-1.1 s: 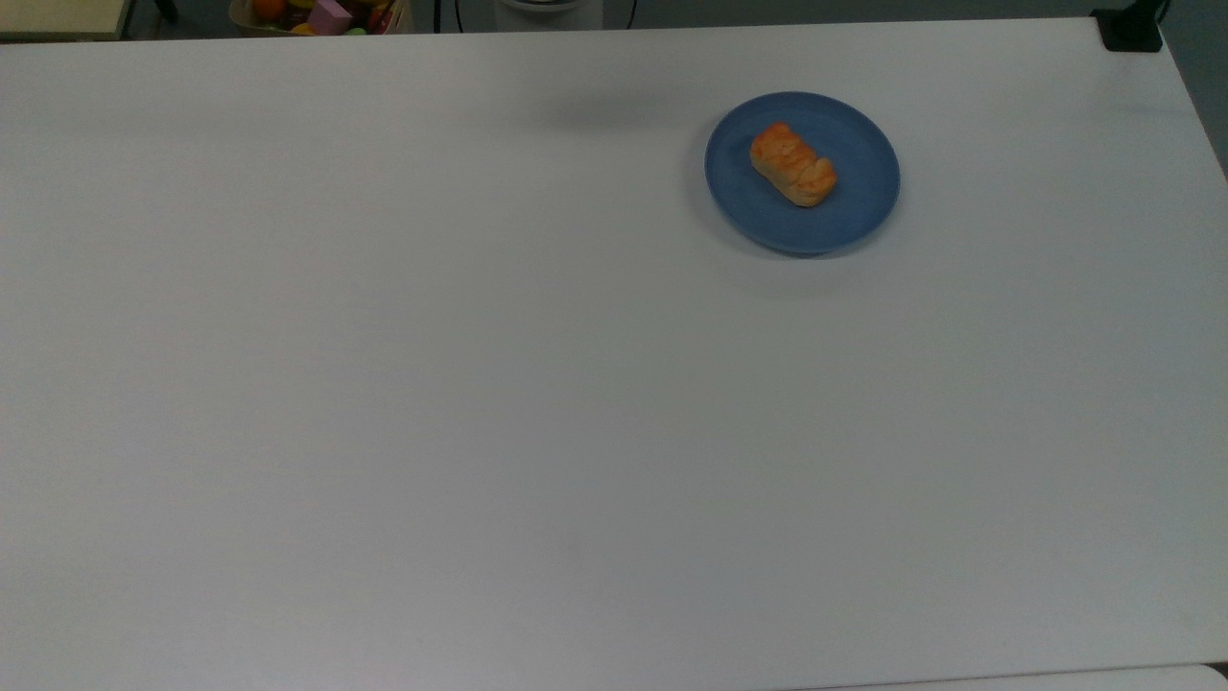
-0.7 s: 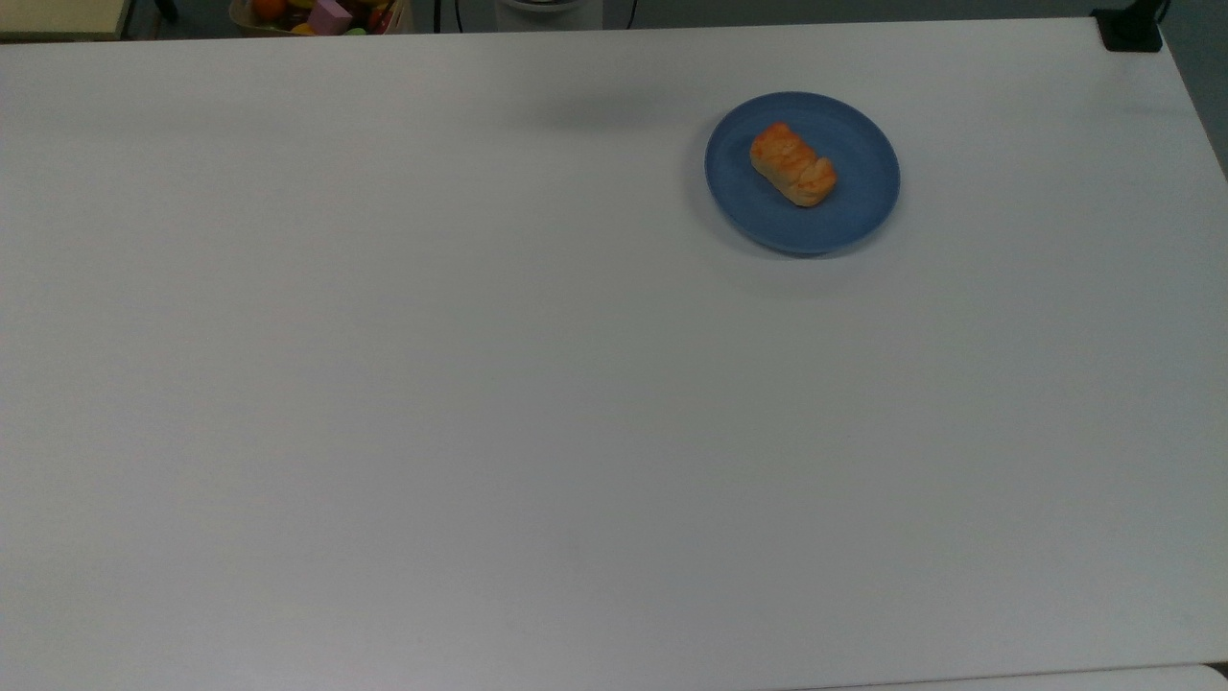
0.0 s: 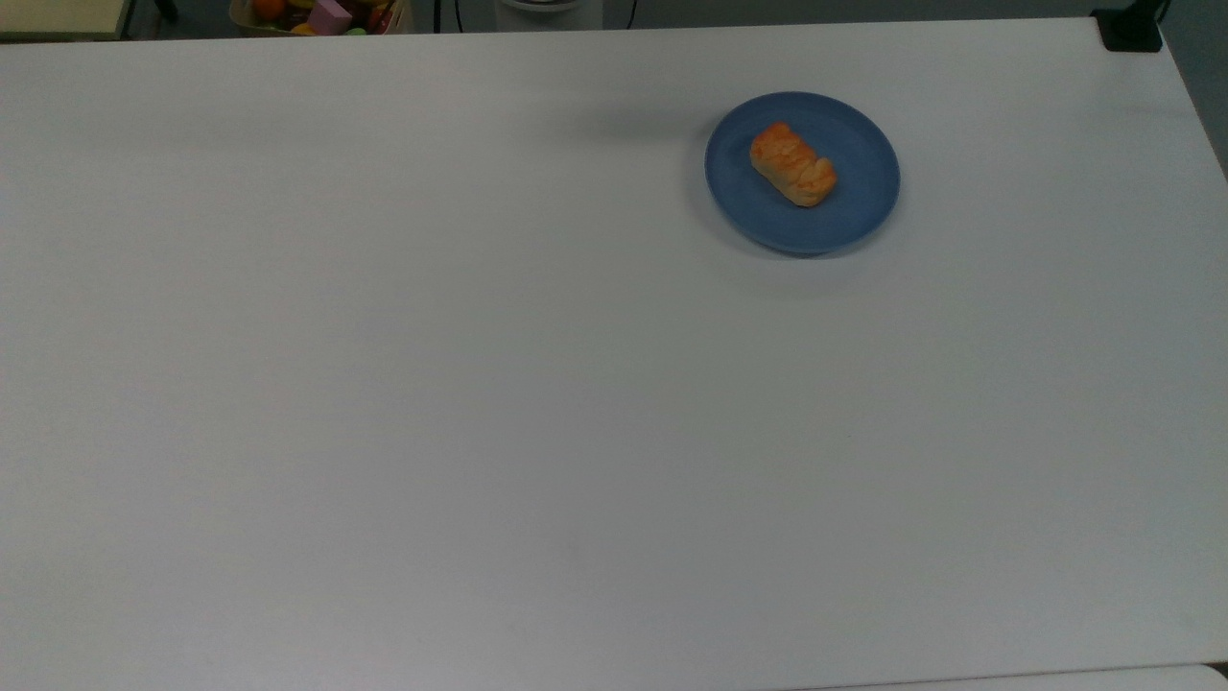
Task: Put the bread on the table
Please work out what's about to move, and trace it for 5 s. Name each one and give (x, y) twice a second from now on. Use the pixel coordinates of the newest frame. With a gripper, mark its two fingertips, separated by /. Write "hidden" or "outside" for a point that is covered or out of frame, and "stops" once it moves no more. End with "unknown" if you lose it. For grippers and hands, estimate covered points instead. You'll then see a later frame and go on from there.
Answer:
golden bread loaf: (792, 165) (792, 165) (792, 165) (792, 165) (792, 165) (793, 166) (795, 169) (801, 156) (818, 129) (844, 152) (859, 264)
gripper: outside outside (726, 72)/(806, 51) (745, 130)/(818, 108) (762, 152)/(830, 129) (761, 162)/(824, 140) (785, 159)/(798, 155) (789, 150)/(797, 148) (817, 106)/(826, 105) (835, 137)/(845, 136) (844, 248)/(854, 247)

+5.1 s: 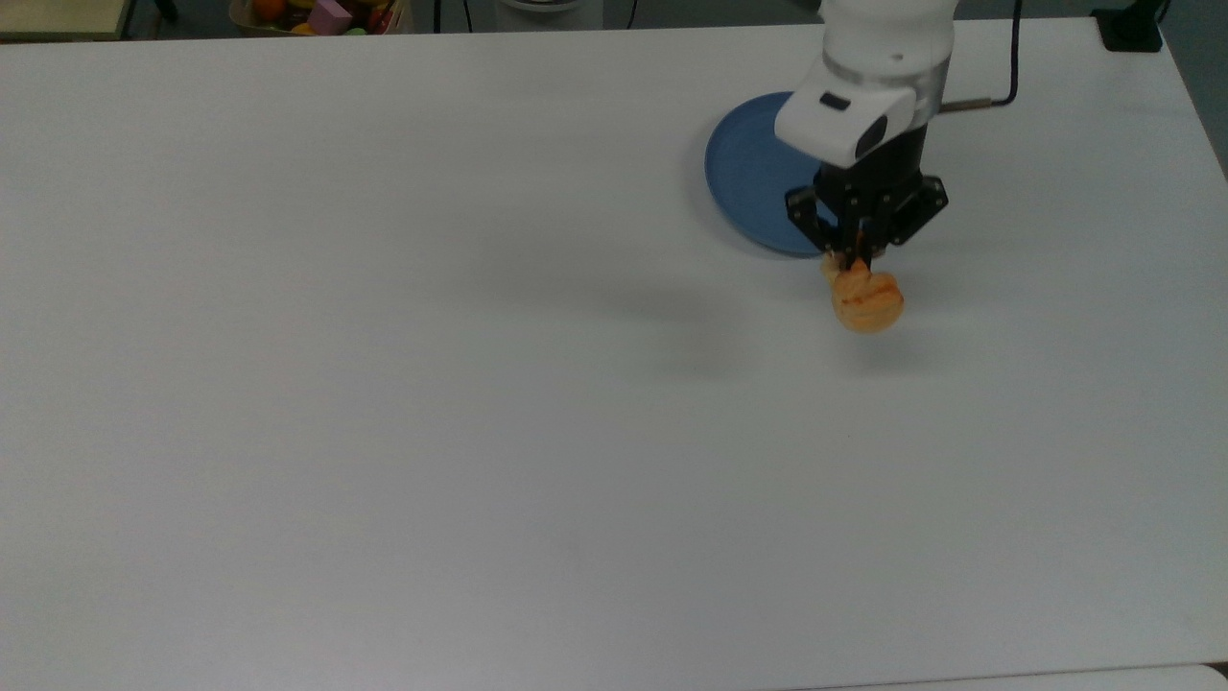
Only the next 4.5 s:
golden bread loaf: (862, 286) (862, 345) (861, 382) (874, 381) stops
gripper: (849, 271)/(858, 270) (856, 346)/(865, 345) (825, 378)/(865, 374) (799, 376)/(885, 367) (802, 375)/(887, 366) (814, 375)/(902, 364) (735, 339)/(832, 337) (567, 229)/(668, 237) (399, 63)/(504, 69) outside

